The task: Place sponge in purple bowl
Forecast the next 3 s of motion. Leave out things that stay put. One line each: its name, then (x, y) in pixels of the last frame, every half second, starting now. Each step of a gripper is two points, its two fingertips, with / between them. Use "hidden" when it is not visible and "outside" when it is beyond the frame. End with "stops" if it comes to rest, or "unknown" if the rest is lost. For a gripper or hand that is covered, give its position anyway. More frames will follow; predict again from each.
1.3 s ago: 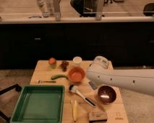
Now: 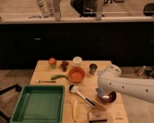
blue sponge: (100, 92) (101, 92) (102, 92) (103, 93) (103, 94) (103, 95) (103, 96)
robot's right gripper: (102, 91)/(101, 90) (104, 91)/(103, 90) (105, 91)/(104, 90) (105, 91)/(104, 90) (108, 95)/(101, 87) (111, 98)/(99, 84) (111, 98)/(99, 84)

